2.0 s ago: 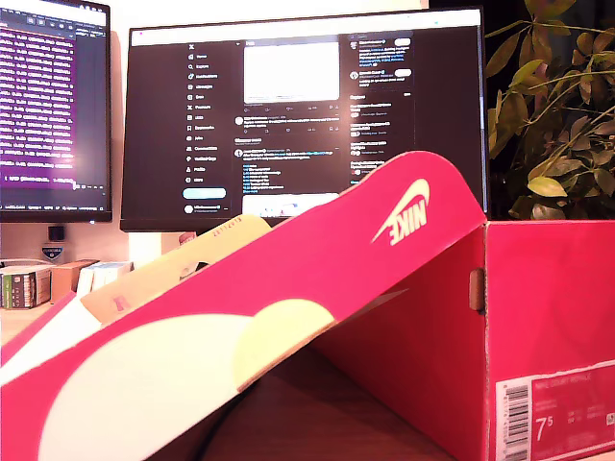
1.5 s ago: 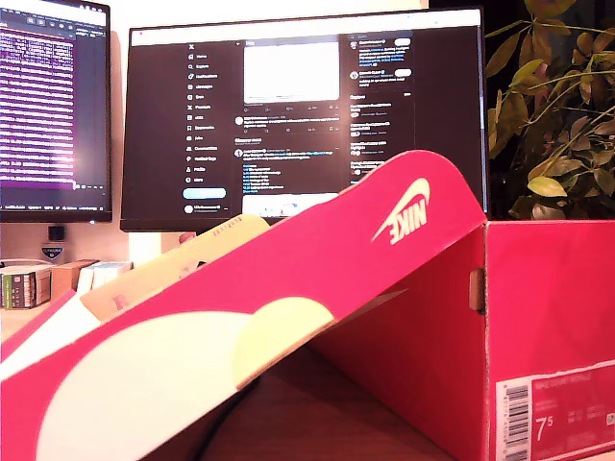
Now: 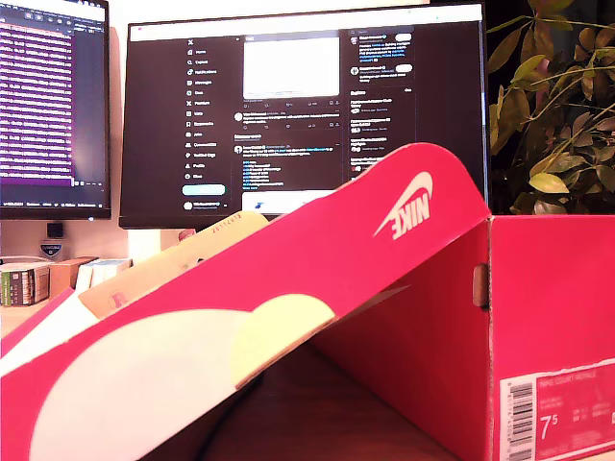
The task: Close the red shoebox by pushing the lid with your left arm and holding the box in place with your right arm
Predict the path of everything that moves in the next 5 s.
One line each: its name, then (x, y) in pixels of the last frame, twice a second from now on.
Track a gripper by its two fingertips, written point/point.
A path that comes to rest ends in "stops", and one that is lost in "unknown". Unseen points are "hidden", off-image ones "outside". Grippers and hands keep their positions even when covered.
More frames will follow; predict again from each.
red Nike shoebox: (344, 327) (344, 327) (345, 326) (348, 326) (375, 315) (379, 257) (391, 180) (384, 157) (396, 168) (397, 226) (398, 257)
left gripper: outside outside outside (40, 353)/(44, 344) (67, 346)/(71, 336) (62, 292)/(66, 282) (65, 216)/(69, 206) (82, 164)/(86, 154) (111, 83)/(115, 74) (128, 29)/(132, 23) outside
right gripper: outside outside outside (590, 261)/(596, 261) (588, 286)/(594, 286) (581, 291)/(587, 291) (581, 291)/(586, 291) (572, 293)/(577, 293) (551, 296)/(557, 296) (522, 297)/(528, 297) (490, 297)/(496, 297)

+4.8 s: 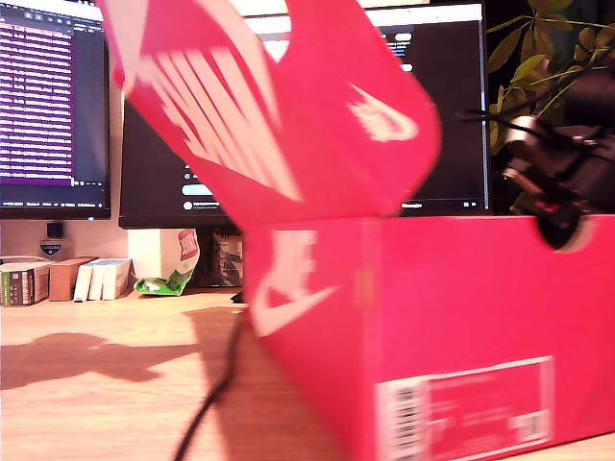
red Nike shoebox: (397, 254) (400, 262) (403, 279) (414, 306) (416, 329) (413, 336) stops
left gripper: outside outside outside (231, 0)/(234, 0) (246, 6)/(249, 2) (256, 11)/(259, 4) (249, 27)/(252, 21) (197, 52)/(200, 46) (119, 76)/(122, 69) (57, 95)/(60, 88) outside
right gripper: (499, 298)/(504, 298) (478, 295)/(483, 295) (460, 287)/(466, 287) (475, 265)/(481, 265) (481, 220)/(487, 223) (455, 207)/(460, 210) (435, 208)/(441, 212) outside outside outside outside

